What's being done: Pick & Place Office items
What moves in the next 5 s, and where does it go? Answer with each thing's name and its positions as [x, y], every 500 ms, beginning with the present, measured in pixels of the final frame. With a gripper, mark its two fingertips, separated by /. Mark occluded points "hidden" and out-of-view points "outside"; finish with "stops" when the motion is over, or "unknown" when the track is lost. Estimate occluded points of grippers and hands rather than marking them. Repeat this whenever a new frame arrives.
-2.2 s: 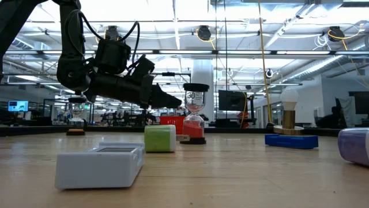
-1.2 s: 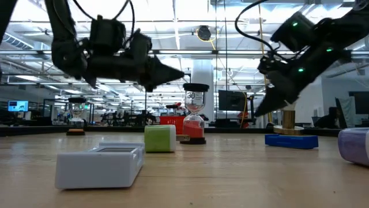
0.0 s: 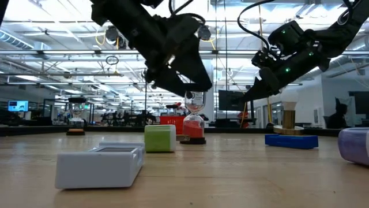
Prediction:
hourglass with red sand: [194, 114] [193, 113] [191, 86] [178, 94] [179, 117] stops
robot's left gripper: [193, 97]/[211, 88] [196, 106]/[207, 102] [192, 81]/[200, 78] [177, 90]/[184, 89] [179, 108]/[186, 108] [179, 112]/[185, 112] [178, 113]/[187, 114] [177, 101]/[187, 102] [181, 81]/[185, 80] [177, 85]/[177, 85] [165, 76]/[165, 75]

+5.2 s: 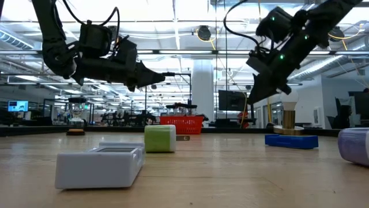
blue stapler: [291, 141] [291, 141] [291, 141] [291, 141] [291, 141] [256, 135] [213, 128] [177, 125] [171, 135] stops
robot's left gripper: [165, 78]/[165, 78] [165, 79]/[166, 79] [165, 79]/[166, 79] [165, 79]/[166, 79] [165, 79]/[166, 79] [166, 79]/[166, 79] [166, 79]/[166, 79] [166, 79]/[166, 79] [166, 79]/[166, 79] [177, 77]/[177, 77] [171, 97]/[174, 94]
robot's right gripper: [248, 103]/[248, 103] [260, 93]/[260, 93] [270, 104]/[276, 106] [278, 104]/[297, 113] [293, 140]/[310, 143] [296, 142]/[306, 143] [216, 115]/[221, 117] [184, 125]/[181, 124] [186, 123]/[182, 120] [217, 98]/[217, 98] [247, 88]/[247, 88]

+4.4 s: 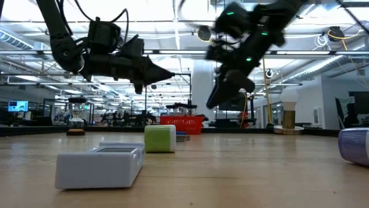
blue stapler: [171, 136] [171, 136] [171, 136] [170, 136] [160, 127] [122, 83] hidden hidden hidden hidden hidden
robot's left gripper: [172, 75]/[172, 74] [177, 97]/[178, 96] [163, 113]/[177, 106] [163, 137]/[178, 137] [163, 138]/[171, 138] [129, 83]/[135, 79] [63, 53]/[65, 47] outside outside outside outside
robot's right gripper: [208, 107]/[208, 105] [241, 89]/[242, 89] [248, 82]/[248, 82] stops

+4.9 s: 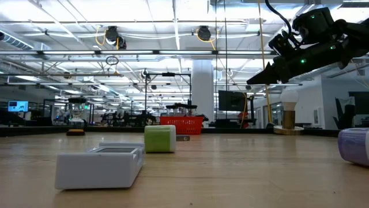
green and white plug adapter: [162, 139] [162, 139] [162, 139] [162, 139] [162, 139] [162, 139] [162, 139] [161, 138] [160, 138] [162, 137] [180, 132]
robot's left gripper: outside outside [37, 69]/[39, 66] [97, 73]/[97, 72] [106, 79]/[106, 79] [143, 95]/[144, 89] [150, 109]/[149, 95] [169, 128]/[170, 125] [164, 133]/[163, 133] [158, 139]/[158, 139] [170, 140]/[171, 139]

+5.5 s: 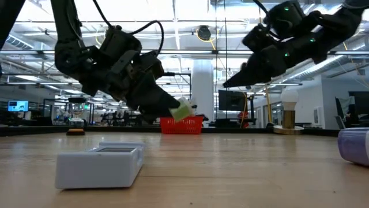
green and white plug adapter: [181, 109] [182, 98] [184, 92] [222, 98] [283, 111] [337, 125] [360, 138] [360, 135] [360, 136] [360, 136] [364, 133]
robot's left gripper: [180, 113]/[178, 105] [181, 103]/[178, 94] [186, 97]/[182, 86] [188, 97]/[184, 83] [187, 111]/[186, 102] [186, 107]/[186, 107] [189, 114]/[189, 114] stops
robot's right gripper: [225, 82]/[224, 84] [204, 79]/[195, 78] [188, 93]/[179, 88] [186, 88]/[181, 84] [255, 110]/[252, 112] [343, 130]/[346, 129] [358, 132]/[368, 131] [359, 108]/outside [361, 118]/[354, 119] [368, 130]/[360, 131] outside/[367, 128]

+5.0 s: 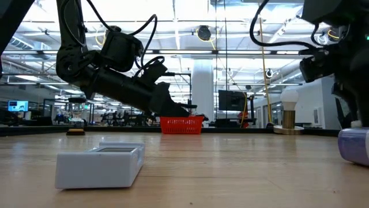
robot's left gripper: [189, 114]/[189, 114] [188, 115]/[189, 115] [188, 115]/[189, 115] [189, 114]/[189, 114] [189, 114]/[189, 114] [189, 114]/[189, 114] [189, 114]/[189, 114] [189, 114]/[189, 114] [177, 87]/[177, 87] [103, 83]/[105, 82] [72, 91]/[89, 91]
robot's right gripper: outside/[367, 128] outside outside outside outside outside outside outside [254, 95]/[254, 95] [245, 94]/[245, 94] [245, 93]/[245, 93]

